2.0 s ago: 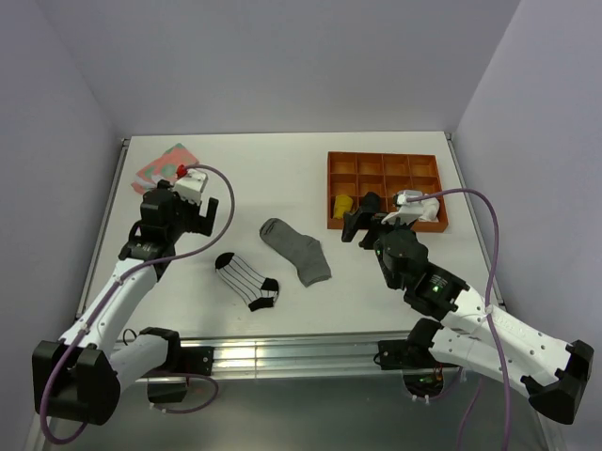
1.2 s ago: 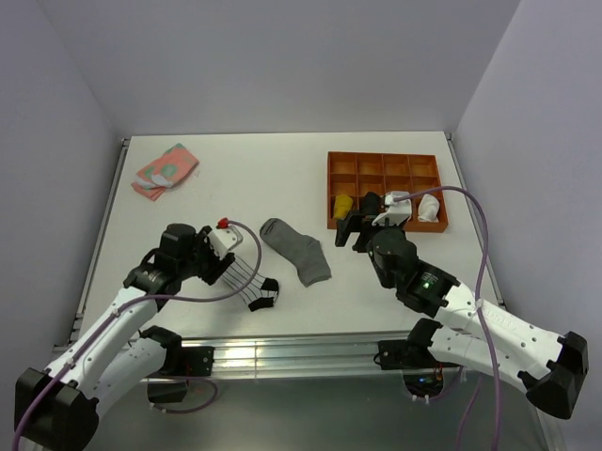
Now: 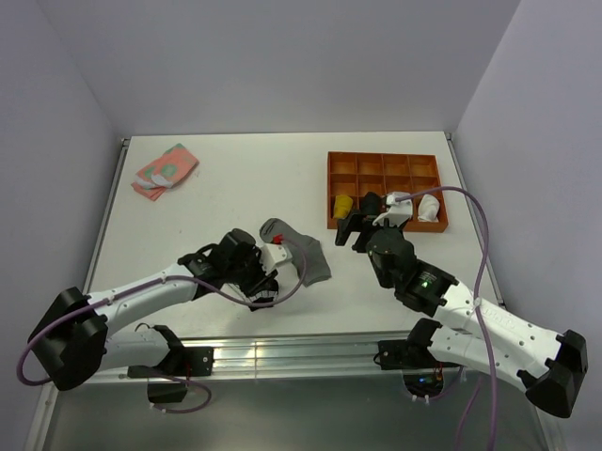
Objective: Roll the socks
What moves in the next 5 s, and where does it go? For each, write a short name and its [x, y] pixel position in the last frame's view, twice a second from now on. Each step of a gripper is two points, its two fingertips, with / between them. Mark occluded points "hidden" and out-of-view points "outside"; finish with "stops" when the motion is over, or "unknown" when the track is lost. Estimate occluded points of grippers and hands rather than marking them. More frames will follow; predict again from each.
black and white striped sock: [247, 281] [247, 281] [248, 275] [252, 256] [252, 251] [253, 252] [253, 253] [252, 256] [252, 257] [256, 259] [257, 266]
robot's left gripper: [264, 277]/[268, 285] [242, 267]/[248, 275] [240, 263]/[246, 270] [244, 242]/[250, 247] [237, 236]/[247, 247] [260, 255]/[268, 268] [261, 258]/[269, 270] [257, 264]/[265, 276] [258, 263]/[264, 273] [263, 277]/[263, 278] [253, 284]/[253, 284]
robot's right gripper: [340, 218]/[372, 221] [345, 219]/[377, 222] [349, 221]/[381, 224] [349, 220]/[383, 222] [344, 218]/[378, 219] [344, 218]/[378, 219] [346, 220]/[380, 222] [349, 224]/[382, 226] [351, 226]/[384, 228] [348, 227]/[380, 227] [322, 243]/[349, 233]

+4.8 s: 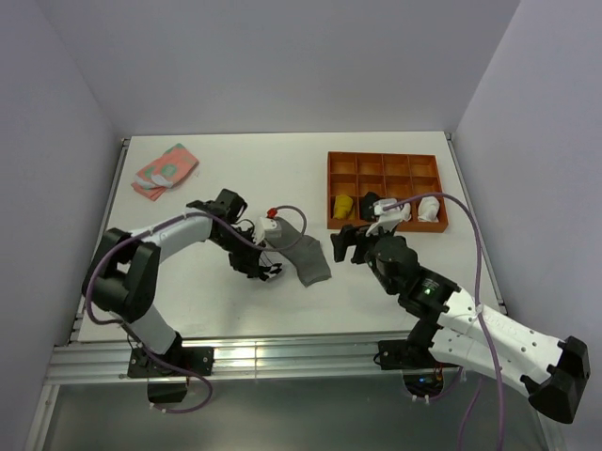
black and white striped sock: [261, 262] [250, 274] [246, 278] [245, 279] [245, 279] [245, 279] [245, 278] [245, 274] [243, 268] [242, 261] [242, 259]
robot's left gripper: [259, 274]/[259, 275] [247, 297]/[248, 298] [245, 297]/[245, 297] [245, 297]/[245, 297] [246, 297]/[246, 297] [246, 297]/[246, 297] [247, 296]/[247, 296] [249, 274]/[250, 277] [234, 250]/[238, 256] [222, 237]/[228, 245] [228, 250]/[233, 264]
robot's right gripper: [332, 234]/[362, 229] [290, 271]/[311, 253] [256, 297]/[272, 274] [249, 305]/[264, 281] [248, 305]/[261, 283] [251, 302]/[262, 285] [255, 296]/[259, 290] [257, 292]/[258, 291] [256, 285]/[256, 284] [255, 281]/[256, 281] [253, 271]/[254, 271]

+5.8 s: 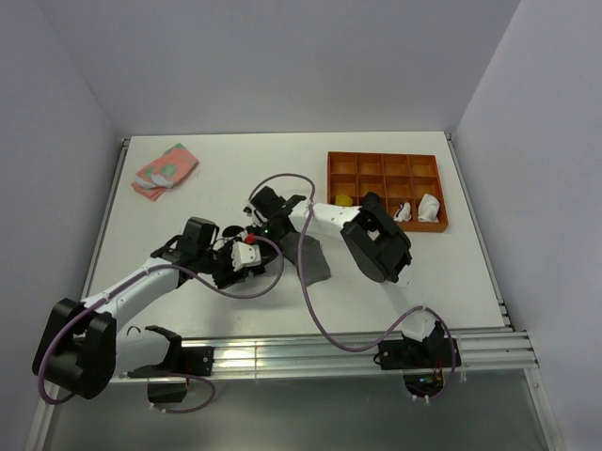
black and white striped sock: [243, 256] [245, 256] [247, 256] [248, 257] [247, 263] [243, 274] [239, 275] stops
robot's left gripper: [242, 261]/[245, 279] [245, 267]/[247, 283] [246, 261]/[249, 278] [247, 263]/[249, 278] [249, 278]/[249, 279] [239, 285]/[239, 286] stops
robot's right gripper: [255, 270]/[255, 270] [257, 270]/[257, 270] [260, 274]/[260, 274] [261, 275]/[261, 275] [260, 274]/[268, 273] [281, 263]/[292, 261] [249, 280]/[260, 269] [237, 297]/[248, 281] [238, 300]/[249, 283] [241, 294]/[247, 285] [244, 290]/[245, 288]

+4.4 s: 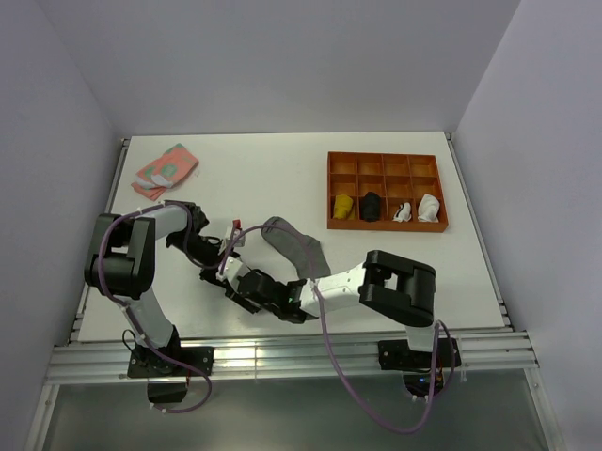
robot's left gripper: [235, 287]/[235, 288] [235, 285]/[235, 287] [230, 273]/[230, 278] [225, 264]/[227, 268] [231, 259]/[234, 262] [239, 255]/[242, 258] [242, 240]/[246, 244] [212, 218]/[218, 222] [213, 237]/[218, 251] [228, 261]/[231, 278] [237, 267]/[237, 285]
robot's right gripper: [241, 295]/[248, 284] [244, 290]/[245, 288] [246, 289]/[247, 287] [247, 288]/[248, 287] [247, 293]/[248, 292] [245, 295]/[246, 293] [245, 292]/[246, 291] [245, 291]/[246, 290] [250, 284]/[251, 283] stops

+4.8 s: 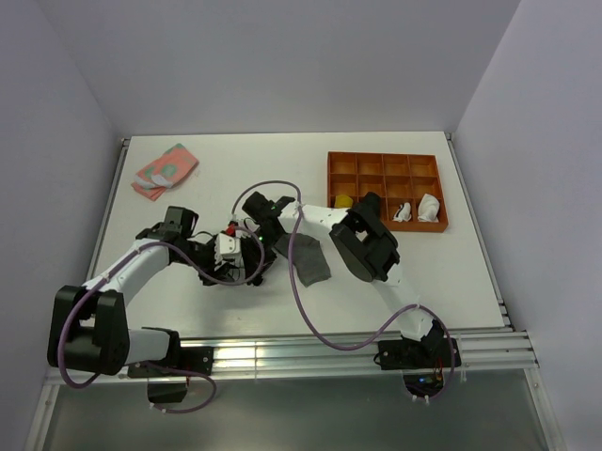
robot's left gripper: [233, 261]/[234, 279] [240, 265]/[240, 284] [241, 271]/[241, 285] [243, 275]/[243, 276] [237, 272]/[237, 273] [236, 273]/[236, 273] [236, 276]/[236, 276] [235, 276]/[235, 277] [235, 270]/[235, 271] [228, 250]/[229, 251] [238, 259]/[238, 261]
robot's right gripper: [250, 283]/[251, 283] [250, 283]/[251, 283] [250, 284]/[251, 283] [251, 284]/[255, 282] [269, 275]/[280, 271] [242, 276]/[253, 264] [237, 286]/[245, 271] [237, 282]/[242, 273] [240, 276]/[241, 275] [244, 277]/[244, 275] [246, 278]/[247, 277]

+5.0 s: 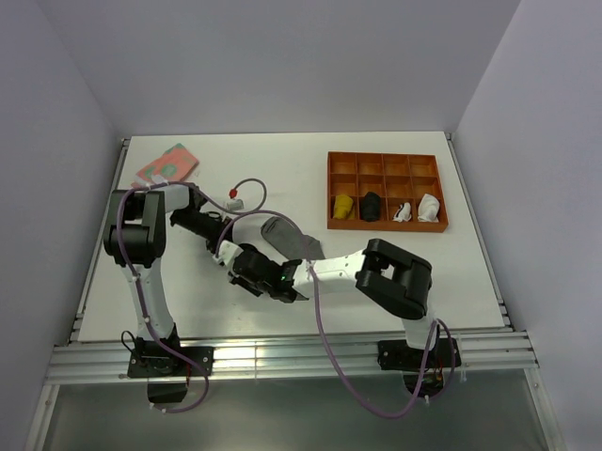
black and white striped sock: [239, 263] [241, 265] [241, 264] [241, 264] [248, 261] [251, 261] [256, 262] [261, 263] [265, 265] [267, 265] [262, 271]
robot's left gripper: [238, 259]/[239, 261] [244, 262]/[245, 263] [244, 250]/[246, 253] [222, 227]/[226, 230] [218, 239]/[221, 251] [239, 247]/[240, 272] [252, 260]/[251, 283] [257, 264]/[256, 277] [260, 268]/[259, 274] [262, 268]/[261, 272] [256, 280]/[255, 282]
robot's right gripper: [247, 280]/[248, 279] [245, 287]/[245, 286] [240, 280]/[241, 279] [240, 278]/[241, 278] [253, 271]/[254, 271] [259, 272]/[260, 272] [261, 273]/[262, 273] [262, 274]/[263, 274] [266, 274]/[267, 274] [275, 267]/[285, 266] [296, 268]/[306, 264]

